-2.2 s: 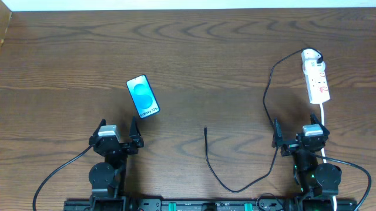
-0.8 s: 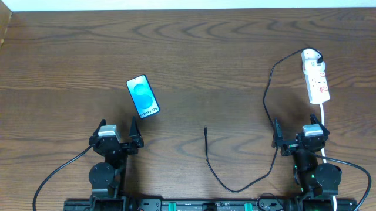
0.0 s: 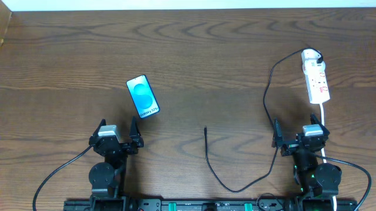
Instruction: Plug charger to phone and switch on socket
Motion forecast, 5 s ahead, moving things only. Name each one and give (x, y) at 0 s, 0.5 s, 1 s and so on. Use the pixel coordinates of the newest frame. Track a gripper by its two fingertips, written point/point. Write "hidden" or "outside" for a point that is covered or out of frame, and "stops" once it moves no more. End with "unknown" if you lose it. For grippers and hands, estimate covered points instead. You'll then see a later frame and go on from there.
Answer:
robot's left gripper: (104, 120)/(132, 119) (104, 120)/(132, 119) (104, 120)/(132, 119) (104, 120)/(132, 119) (104, 120)/(132, 119) (104, 120)/(132, 119) (105, 124)/(133, 122) (93, 97)/(124, 94) (98, 84)/(127, 77) (106, 72)/(131, 61) (107, 79)/(134, 65)

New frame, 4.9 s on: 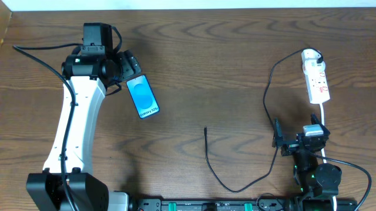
robot's left gripper: (107, 77)/(134, 64) (110, 87)/(135, 72) (117, 96)/(141, 83) (129, 99)/(153, 90) (131, 98)/(155, 88) (129, 98)/(153, 88) (128, 98)/(152, 88) (128, 101)/(152, 91) (128, 100)/(152, 90) (131, 101)/(154, 91) (131, 103)/(155, 93)

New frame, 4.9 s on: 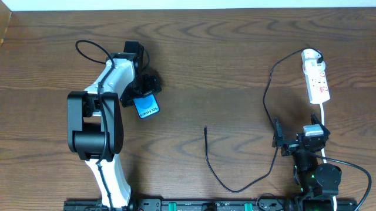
blue-screen Galaxy phone: (143, 97) (143, 97) (143, 97) (143, 97) (143, 97) (143, 96) (147, 94) (161, 86) (174, 79) (180, 78) (185, 76)
robot's left gripper: (131, 103)/(155, 93) (132, 103)/(154, 93) (134, 102)/(152, 94) (135, 102)/(152, 94) (135, 102)/(152, 94) (135, 101)/(152, 94) (136, 99)/(153, 91) (150, 90)/(165, 80) (174, 84)/(183, 68) (185, 84)/(190, 63) (188, 84)/(191, 62)

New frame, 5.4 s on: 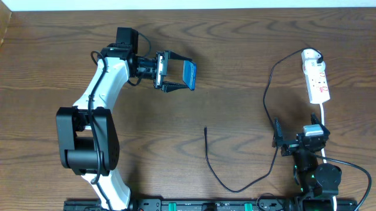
blue-screen Galaxy phone: (189, 74) (189, 74) (189, 74) (189, 74) (189, 74) (186, 76) (184, 78) (192, 85) (200, 90) (206, 92) (214, 94)
robot's left gripper: (188, 84)/(191, 61) (188, 84)/(191, 61) (188, 84)/(191, 61) (188, 84)/(191, 61) (188, 84)/(191, 61) (188, 84)/(191, 62) (182, 86)/(187, 65) (191, 95)/(199, 76) (198, 99)/(206, 80) (204, 101)/(212, 82) (213, 103)/(222, 83)
robot's right gripper: (276, 119)/(309, 115) (276, 119)/(309, 115) (280, 118)/(313, 116) (282, 116)/(316, 115) (283, 116)/(316, 115) (290, 111)/(324, 111) (267, 75)/(292, 72) (241, 74)/(250, 74) (213, 93)/(231, 95) (214, 93)/(233, 99) (212, 97)/(228, 102)

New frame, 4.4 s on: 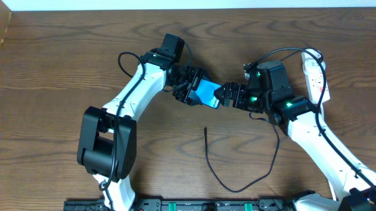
blue-screen Galaxy phone: (204, 91) (213, 93) (219, 97) (221, 100) (232, 87) (233, 62) (223, 54) (216, 57) (214, 58) (212, 56) (192, 55)
robot's left gripper: (203, 101)/(211, 82) (212, 102)/(221, 83) (219, 107)/(229, 88) (220, 108)/(230, 89) (219, 102)/(228, 83) (211, 75)/(222, 50) (205, 62)/(214, 36) (206, 60)/(213, 34) (208, 52)/(210, 43) (209, 48)/(209, 47) (180, 39)/(180, 38)
robot's right gripper: (214, 93)/(233, 98) (210, 97)/(229, 102) (219, 95)/(230, 99) (224, 97)/(225, 97) (232, 91)/(232, 91) (238, 56)/(238, 57) (223, 55)/(223, 55) (219, 56)/(219, 56) (217, 57)/(217, 57) (218, 50)/(215, 63) (232, 38)/(228, 65)

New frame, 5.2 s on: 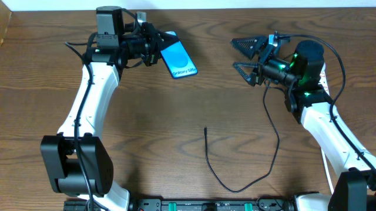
blue-screen Galaxy phone: (177, 55) (156, 58) (153, 57) (153, 58) (153, 58) (153, 58) (153, 58) (151, 50) (148, 39) (145, 29) (142, 28)
black charger cable: (260, 127) (260, 127) (260, 127) (260, 127) (260, 127) (260, 127) (261, 127) (254, 119) (245, 110) (236, 100) (236, 94)
robot's left gripper: (178, 40)/(178, 39) (164, 39)/(164, 39) (159, 38)/(160, 38) (159, 39)/(160, 39) (160, 39)/(160, 39) (160, 39)/(160, 39) (160, 39)/(160, 39) (159, 39)/(160, 39) (155, 12)/(155, 12) outside outside
robot's right gripper: (232, 42)/(232, 63) (227, 56)/(233, 69) (211, 100)/(237, 106) (196, 123)/(224, 124) (193, 138)/(213, 136) (198, 139)/(210, 139) (202, 137)/(203, 136) (188, 125)/(188, 125) (163, 96)/(163, 96) (162, 87)/(162, 87) (168, 72)/(168, 72)

